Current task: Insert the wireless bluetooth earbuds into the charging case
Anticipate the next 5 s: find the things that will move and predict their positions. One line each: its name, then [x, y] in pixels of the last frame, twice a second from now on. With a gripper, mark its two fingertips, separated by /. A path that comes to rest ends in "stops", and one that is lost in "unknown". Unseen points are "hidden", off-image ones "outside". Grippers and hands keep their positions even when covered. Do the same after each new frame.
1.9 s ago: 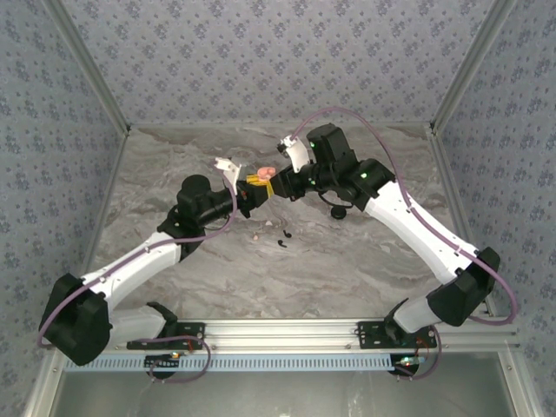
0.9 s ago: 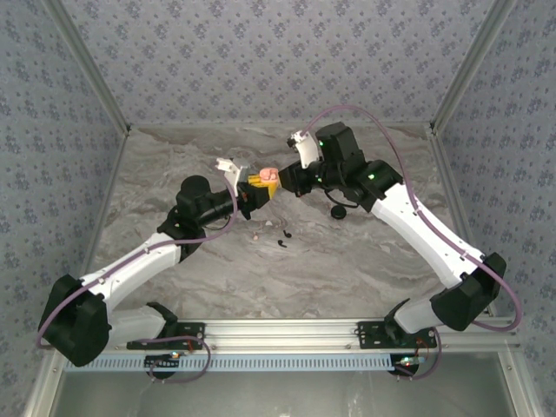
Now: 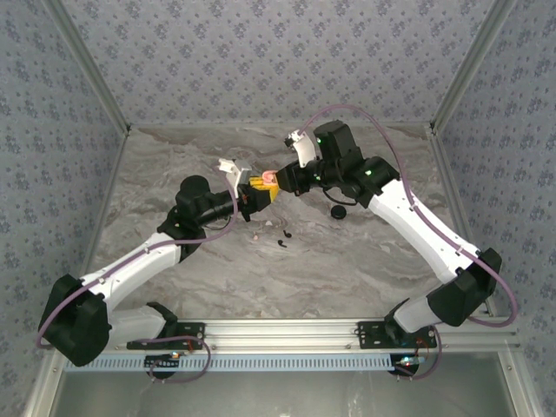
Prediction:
pink charging case: [271, 179] [269, 178] [260, 180] [245, 184] [236, 188] [235, 190] [235, 191] [235, 192] [236, 192] [239, 192] [241, 191]
pink earbud: [268, 180] [266, 180] [257, 182] [242, 186] [234, 191] [233, 193] [233, 194] [233, 195] [234, 195] [237, 194] [238, 193]
pink earbud: [255, 236] [255, 236] [255, 236] [255, 236] [255, 236] [256, 236] [258, 236] [260, 236] [273, 223] [300, 218] [310, 225]
robot's left gripper: [273, 184]/[276, 187] [273, 185]/[275, 188] [261, 184]/[265, 187] [245, 190]/[249, 193] [236, 194]/[240, 197] [236, 197]/[240, 200] [236, 198]/[240, 200] [236, 198]/[240, 201] [236, 198]/[240, 201] [239, 198]/[243, 200] [241, 197]/[245, 200]
robot's right gripper: [275, 179]/[279, 177] [276, 179]/[281, 177] [300, 175]/[307, 173] [281, 208]/[288, 206] [259, 223]/[267, 221] [251, 231]/[259, 229] [252, 233]/[260, 232] [256, 234]/[259, 233] [269, 212]/[272, 212] [300, 216]/[303, 216] [309, 221]/[313, 220]

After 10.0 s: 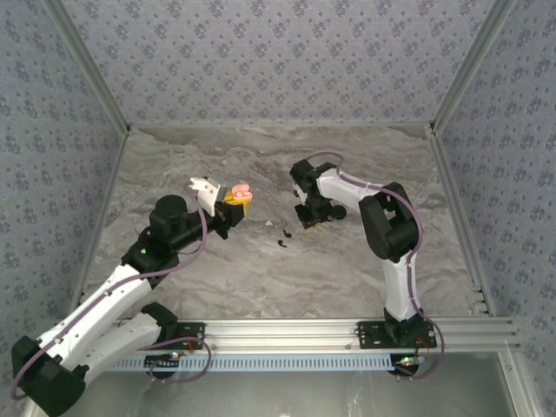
pink charging case: [242, 192] [250, 197] [257, 202] [265, 206] [273, 208] [277, 204] [280, 203] [281, 202] stops
pink earbud: [239, 195] [248, 199] [255, 203] [263, 206] [271, 208] [275, 203] [278, 202] [278, 202] stops
pink earbud: [316, 228] [316, 228] [314, 223] [308, 211] [301, 202] [292, 198] [286, 196] [283, 196] stops
robot's left gripper: [242, 198]/[246, 201] [249, 200]/[252, 202] [257, 208]/[261, 210] [265, 210]/[269, 212] [275, 214]/[279, 215] [278, 209]/[282, 211] [281, 206]/[284, 208] [281, 206]/[284, 208] [281, 205]/[284, 206] stops
robot's right gripper: [310, 226]/[315, 224] [312, 224]/[317, 224] [310, 221]/[315, 221] [304, 202]/[308, 203] [297, 193]/[301, 194] [288, 189]/[292, 190] [282, 188]/[286, 189] [279, 189]/[284, 189] stops

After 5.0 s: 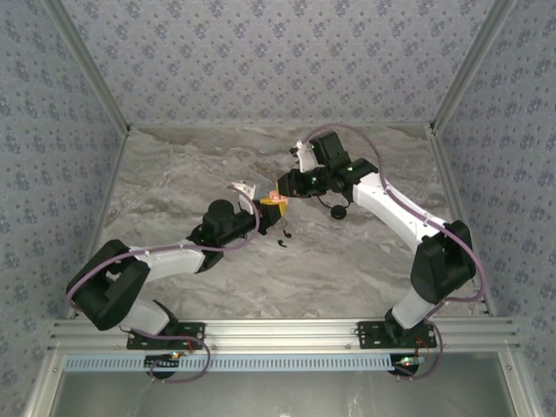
pink charging case: [278, 198] [276, 195] [274, 194] [272, 193] [274, 191] [277, 189] [280, 189] [281, 188] [280, 186] [276, 180] [273, 174]
robot's left gripper: [279, 202]/[283, 203] [278, 199]/[281, 201] [276, 199]/[279, 201] [272, 199]/[276, 201] [274, 195]/[277, 198] [278, 195]/[280, 198] [281, 194]/[283, 198] [282, 193]/[284, 196] [282, 192]/[284, 195] [280, 191]/[282, 193] [274, 175]/[277, 175]
robot's right gripper: [277, 190]/[281, 190] [278, 192]/[286, 192] [283, 186]/[296, 185] [305, 182]/[317, 183] [306, 186]/[315, 187] [298, 184]/[301, 184] [287, 185]/[288, 185] [284, 181]/[285, 181] [284, 178]/[285, 178] [292, 181]/[294, 181] [320, 182]/[322, 182]

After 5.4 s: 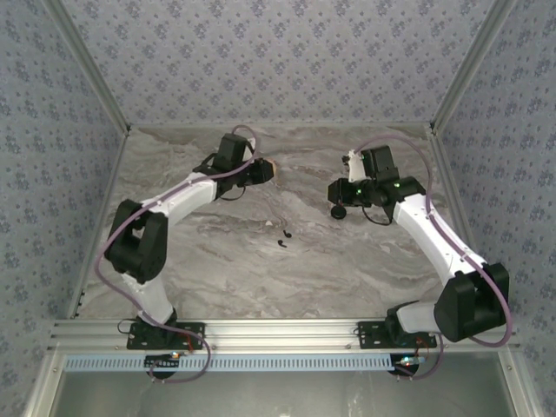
pink charging case: [270, 169] hidden [286, 162] [285, 166] stops
robot's left gripper: [268, 172]/[272, 171] [279, 164]/[282, 163] [285, 164]/[289, 162] [284, 170]/[288, 168] [281, 170]/[291, 165] [262, 167]/[277, 163] [240, 180]/[256, 177] [227, 200]/[243, 196] [225, 204]/[241, 200] stops
robot's right gripper: [328, 194]/[332, 194] [336, 202]/[340, 202] [337, 204]/[341, 204] [337, 205]/[342, 206] [337, 207]/[342, 207] [336, 207]/[343, 208] [333, 210]/[341, 211] [333, 210]/[351, 212] [330, 206]/[352, 205] [329, 212]/[347, 209] [331, 211]/[344, 210]

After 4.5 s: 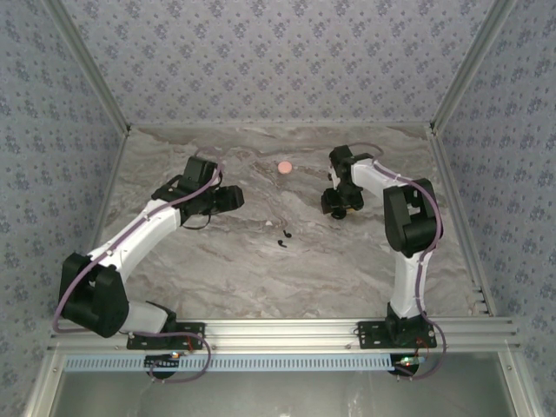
black charging case: [338, 212] [335, 214] [325, 216] [308, 215] stops
robot's left gripper: [222, 203]/[239, 199] [222, 203]/[239, 199] [221, 203]/[238, 198] [221, 208]/[238, 203] [241, 215]/[257, 212] [283, 210]/[288, 209] [298, 218]/[300, 217] [300, 221]/[302, 220] [295, 222]/[298, 221] [294, 218]/[296, 217] [288, 218]/[291, 217]
robot's right gripper: [329, 212]/[347, 209] [331, 211]/[344, 210] [318, 215]/[332, 215] [297, 211]/[311, 212] [294, 205]/[312, 208] [305, 195]/[313, 196] [303, 198]/[308, 198] [304, 203]/[309, 204] [311, 208]/[316, 208] [314, 213]/[320, 214] [321, 212]/[328, 213]

